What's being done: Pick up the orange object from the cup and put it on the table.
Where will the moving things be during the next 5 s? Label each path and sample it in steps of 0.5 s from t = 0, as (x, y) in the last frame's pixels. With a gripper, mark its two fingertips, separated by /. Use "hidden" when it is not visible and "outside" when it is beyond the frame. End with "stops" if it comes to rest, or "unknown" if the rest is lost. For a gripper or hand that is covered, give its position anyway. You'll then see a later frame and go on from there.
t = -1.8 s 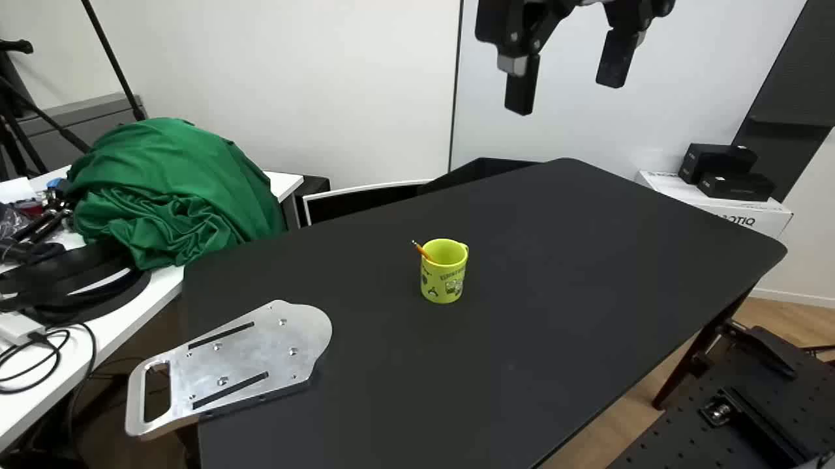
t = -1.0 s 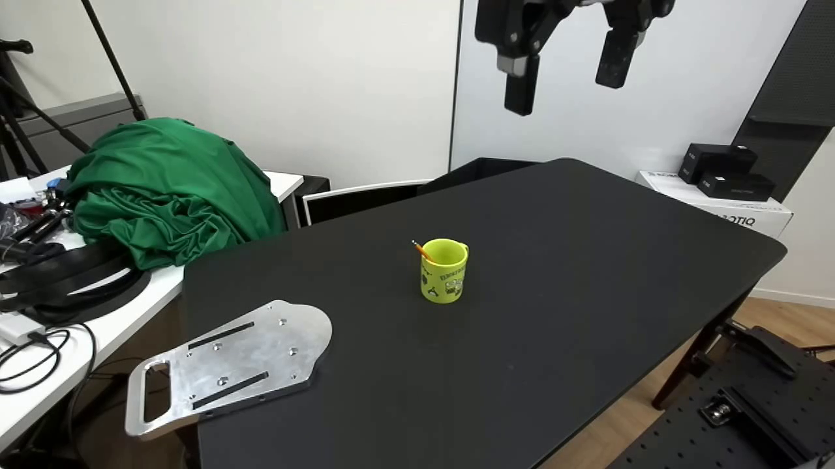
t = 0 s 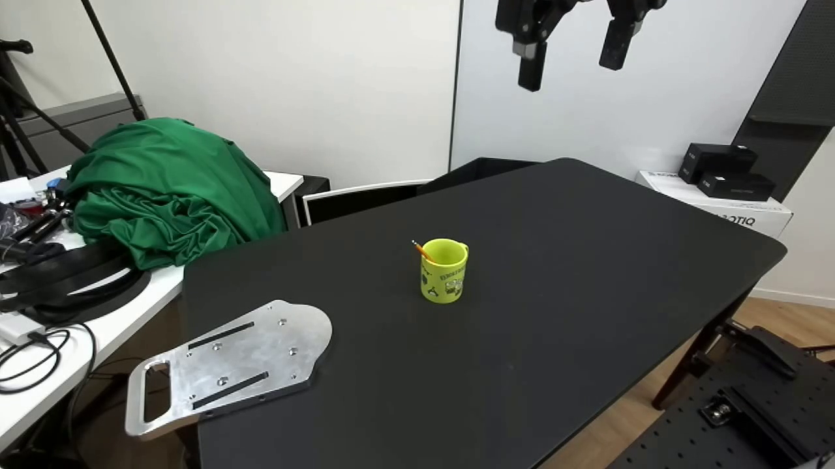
gripper: (605, 63)/(530, 82) (594, 52)/(530, 67) (569, 54)/(532, 67) (535, 46)/(519, 64) (459, 71)/(455, 88) (417, 109)/(417, 129) (418, 109)/(418, 128) (420, 117)/(421, 138) (421, 155)/(423, 176) (418, 190)/(419, 212) (409, 208)/(408, 234)

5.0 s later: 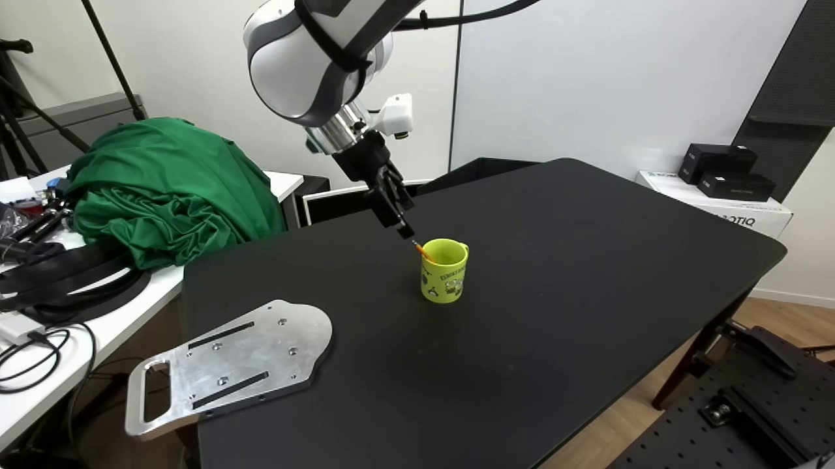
gripper: (409, 208)/(408, 234) (415, 216)/(413, 243) (423, 221)/(418, 249) (426, 227)/(418, 256) (428, 232)/(420, 261) (431, 240)/(427, 258) (430, 251)/(429, 252) (428, 248)/(428, 249) (425, 235)/(421, 252) (422, 235)/(418, 255) (417, 245)/(416, 249)

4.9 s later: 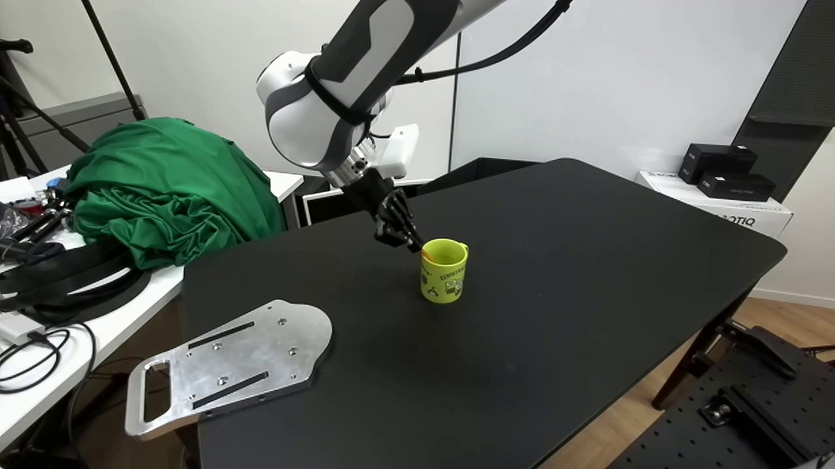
orange hex key: (434, 266) (435, 247) (436, 229) (445, 209) (470, 192) (510, 197) (541, 218) (556, 252) (565, 274) (571, 289) (578, 304)
gripper: (417, 244)/(416, 250) (417, 244)/(416, 247) (414, 215)/(413, 217) (421, 181)/(420, 184) (447, 163)/(447, 165) (492, 167)/(491, 169) (525, 190)/(524, 192) (538, 224)/(537, 225) (546, 245)/(545, 246) (552, 263)/(550, 264) (555, 272)/(554, 274)

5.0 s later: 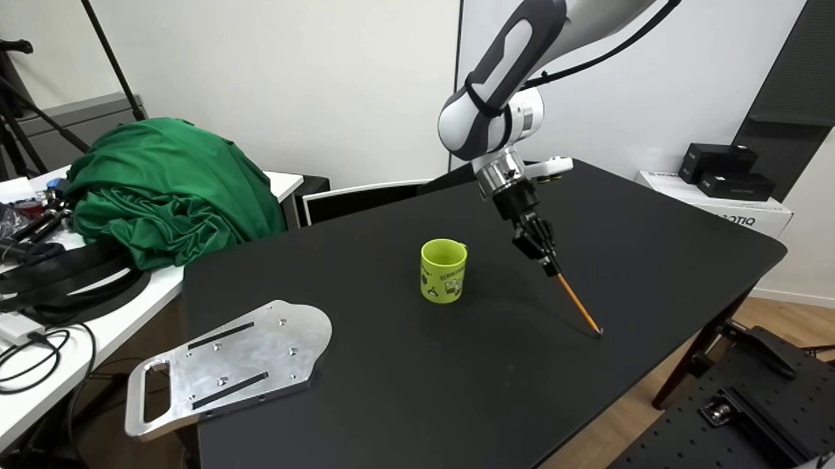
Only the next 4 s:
orange hex key: (578, 304) (578, 304) (578, 304) (563, 300) (551, 296) (545, 290) stops
gripper: (555, 272)/(554, 274) (553, 279)/(552, 281) (548, 282)/(546, 284) (529, 285)/(528, 287) (517, 282)/(516, 284) (513, 274)/(510, 277) (517, 265)/(505, 280) (489, 224)/(469, 244) (469, 180)/(451, 197)

